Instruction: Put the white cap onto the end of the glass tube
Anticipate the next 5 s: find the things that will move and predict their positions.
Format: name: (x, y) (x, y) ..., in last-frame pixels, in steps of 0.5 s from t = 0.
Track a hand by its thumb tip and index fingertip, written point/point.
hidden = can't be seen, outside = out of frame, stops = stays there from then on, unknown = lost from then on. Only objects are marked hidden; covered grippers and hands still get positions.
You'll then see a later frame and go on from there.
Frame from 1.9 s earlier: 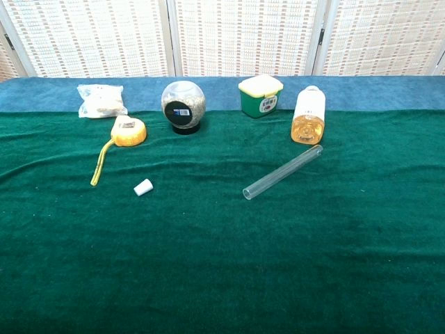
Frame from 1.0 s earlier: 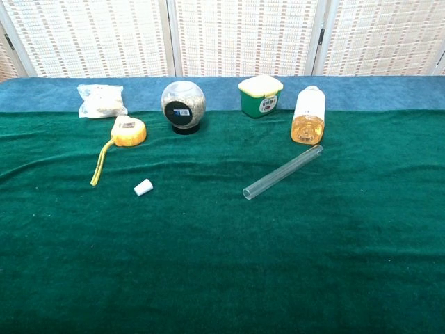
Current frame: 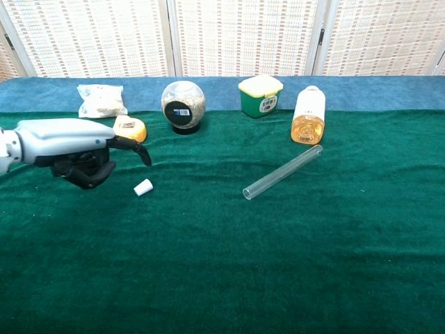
white cap: (143, 187) (143, 187) (139, 188) (128, 193) (128, 193) (127, 193) (127, 193) (127, 193) (128, 191) (110, 167) (85, 156)
left robot hand: (114, 164)/(149, 164) (129, 178)/(159, 180) (118, 178)/(146, 183) (104, 181)/(131, 183) (108, 188)/(128, 176) (118, 194)/(134, 178) (123, 196)/(136, 182) (123, 196)/(133, 184) (125, 194)/(133, 183) (106, 169)/(113, 157) (80, 157)/(88, 146)

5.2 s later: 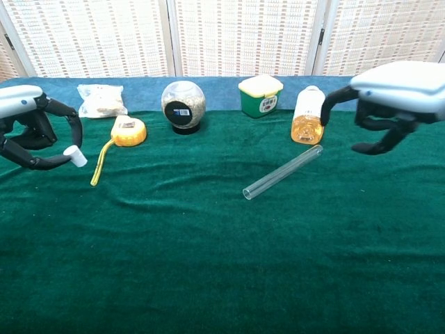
white cap: (75, 156) (73, 157) (70, 159) (69, 161) (66, 154) (67, 120) (85, 82) (108, 73) (127, 76) (139, 72) (142, 72)
clear glass tube: (283, 172) (283, 172) (283, 172) (286, 175) (283, 174) (267, 152) (235, 139) (209, 136) (196, 130) (191, 126) (187, 124)
left robot hand: (70, 157)/(78, 146) (67, 159)/(75, 148) (65, 161)/(72, 150) (63, 163)/(71, 151) (60, 156)/(67, 145) (59, 122)/(67, 110) (77, 84)/(83, 71) (99, 77)/(105, 62) (118, 79)/(124, 65) (130, 76)/(137, 60) (133, 75)/(139, 59)
right robot hand: (353, 148)/(324, 124) (310, 167)/(291, 153) (300, 175)/(284, 165) (295, 178)/(286, 168) (290, 176)/(283, 167) (275, 159)/(269, 147) (242, 152)/(239, 138) (214, 151)/(215, 138) (201, 146)/(202, 133) (196, 142)/(197, 129) (192, 140)/(193, 127)

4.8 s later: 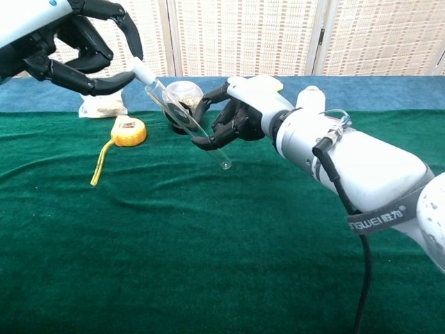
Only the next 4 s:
white cap: (142, 71) (142, 73) (140, 75) (141, 75) (142, 78) (138, 79) (146, 88) (195, 149) (198, 172)
clear glass tube: (188, 125) (186, 124) (184, 123) (180, 124) (176, 125) (175, 125) (190, 121) (247, 148) (245, 164)
left robot hand: (133, 74)/(140, 58) (133, 77)/(139, 61) (131, 79)/(138, 63) (133, 79)/(139, 63) (136, 81)/(142, 66) (134, 83)/(140, 70) (111, 99)/(131, 22) (86, 108)/(104, 26) (81, 114)/(99, 35)
right robot hand: (193, 140)/(194, 127) (190, 139)/(192, 127) (188, 138)/(190, 127) (184, 139)/(186, 127) (179, 139)/(182, 127) (177, 140)/(179, 128) (197, 136)/(197, 125) (252, 154)/(250, 143) (254, 169)/(251, 157)

